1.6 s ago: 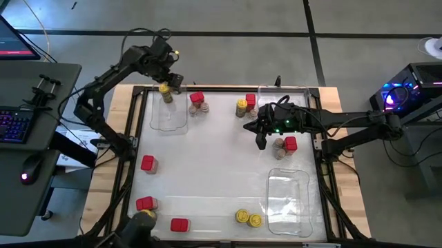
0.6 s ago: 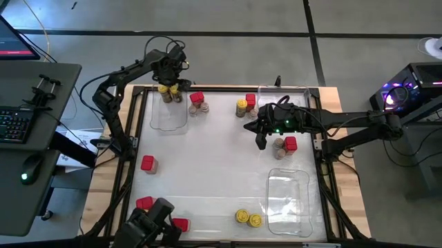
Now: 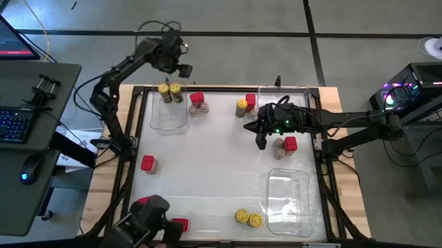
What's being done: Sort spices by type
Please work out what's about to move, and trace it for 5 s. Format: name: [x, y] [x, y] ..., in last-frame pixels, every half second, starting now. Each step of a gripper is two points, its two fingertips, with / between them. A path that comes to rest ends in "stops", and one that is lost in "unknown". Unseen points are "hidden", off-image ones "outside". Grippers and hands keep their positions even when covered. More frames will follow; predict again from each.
yellow-lidded spice jar: [241, 108] [241, 108] [241, 108] [241, 108] [241, 108] [241, 108] [241, 108] [241, 109] [241, 110] [232, 102] [200, 87]
robot's left gripper: [174, 72]/[185, 76] [195, 123]/[199, 136] [199, 135]/[204, 148] [223, 98]/[227, 110] [241, 96]/[245, 106] [241, 98]/[245, 108] [243, 101]/[245, 111] [242, 102]/[244, 113] [244, 103]/[246, 112] [240, 95]/[242, 102] [197, 82]/[201, 88]
robot's right gripper: [244, 126]/[244, 126] [244, 127]/[244, 127] [243, 107]/[243, 107] [250, 87]/[250, 87] [256, 88]/[261, 84] [256, 86]/[261, 82] [256, 86]/[262, 82] [256, 86]/[261, 82] [256, 86]/[261, 82] [256, 86]/[261, 82] [260, 80]/[265, 76]

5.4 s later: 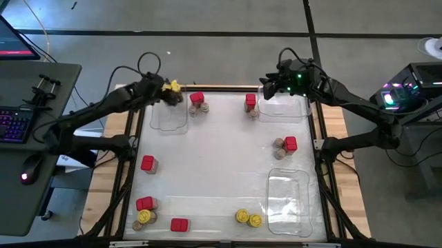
robot's left gripper: [163, 89]/[171, 91] [158, 91]/[166, 91] [157, 94]/[165, 94] [156, 96]/[167, 97] [154, 93]/[167, 92] [154, 84]/[166, 84] [174, 79]/[183, 85] [229, 140]/[223, 152] [248, 176]/[241, 189] [249, 199]/[239, 212] [247, 206]/[236, 219]
robot's right gripper: [260, 79]/[266, 76] [256, 81]/[262, 78] [253, 84]/[258, 81] [253, 84]/[258, 81] [253, 84]/[258, 81] [253, 84]/[258, 81] [250, 81]/[255, 76] [252, 74]/[256, 70] [256, 84]/[258, 79] [257, 85]/[259, 81] [257, 87]/[259, 83]

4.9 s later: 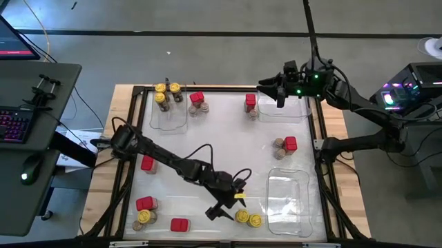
yellow-lidded spice jar: [242, 216] [243, 216] [244, 216] [244, 216] [244, 216] [244, 216] [244, 216] [236, 173] [195, 111] [171, 97] [173, 100]
robot's left gripper: [246, 207]/[235, 219] [250, 206]/[240, 219] [252, 208]/[243, 221] [253, 209]/[243, 223] [251, 212]/[242, 225] [251, 212]/[242, 225] [250, 214]/[244, 223] [241, 171]/[237, 180] [183, 94]/[190, 99] [165, 91]/[173, 92] [169, 93]/[176, 93]

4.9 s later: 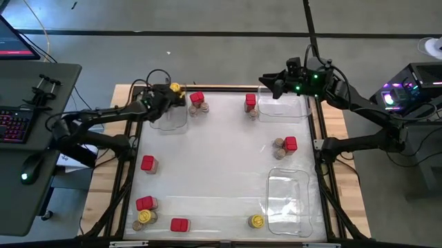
robot's left gripper: [168, 92]/[176, 92] [169, 93]/[177, 93] [169, 94]/[177, 94] [171, 95]/[179, 96] [168, 96]/[179, 96] [168, 93]/[180, 93] [171, 86]/[181, 85] [207, 98]/[206, 110] [190, 139]/[186, 154] [176, 156]/[174, 169] [151, 202]/[149, 218]
robot's right gripper: [259, 78]/[263, 76] [259, 80]/[263, 76] [259, 80]/[262, 77] [259, 81]/[262, 77] [256, 86]/[259, 82] [256, 86]/[259, 83] [256, 86]/[259, 83] [256, 87]/[259, 82] [249, 90]/[251, 86] [240, 96]/[243, 91] [242, 105]/[244, 98]

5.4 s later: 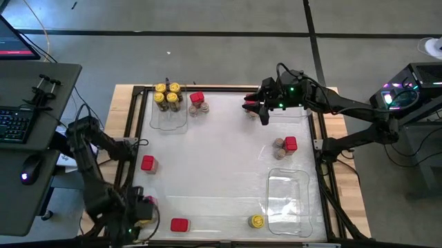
yellow-lidded spice jar: [147, 216] hidden hidden hidden hidden [155, 205] [172, 113] [164, 99] stops
robot's left gripper: [145, 211]/[142, 228] [145, 209]/[143, 226] [146, 208]/[144, 224] [148, 211]/[147, 227] [151, 213]/[150, 227] [157, 199]/[157, 209] [168, 108]/[174, 114] [156, 95]/[161, 101] [161, 96]/[165, 103] [160, 98]/[160, 105] [168, 102]/[167, 110]

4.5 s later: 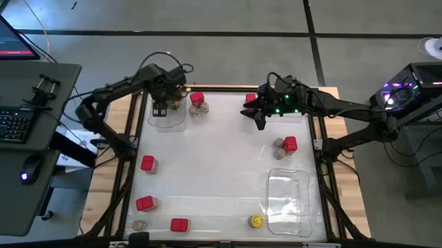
robot's left gripper: [160, 98]/[160, 105] [168, 102]/[167, 110] [161, 106]/[161, 113] [161, 103]/[162, 111] [161, 102]/[162, 111] [160, 100]/[161, 111] [171, 86]/[174, 97] [178, 90]/[183, 101] [179, 97]/[180, 98] [191, 94]/[191, 94] [191, 92]/[191, 92]
robot's right gripper: [241, 112]/[244, 106] [241, 112]/[244, 107] [241, 112]/[244, 107] [241, 112]/[244, 107] [241, 112]/[244, 107] [241, 112]/[244, 107] [241, 112]/[244, 107] [241, 112]/[244, 107] [241, 111]/[244, 106] [246, 120]/[249, 114] [252, 114]/[252, 114]

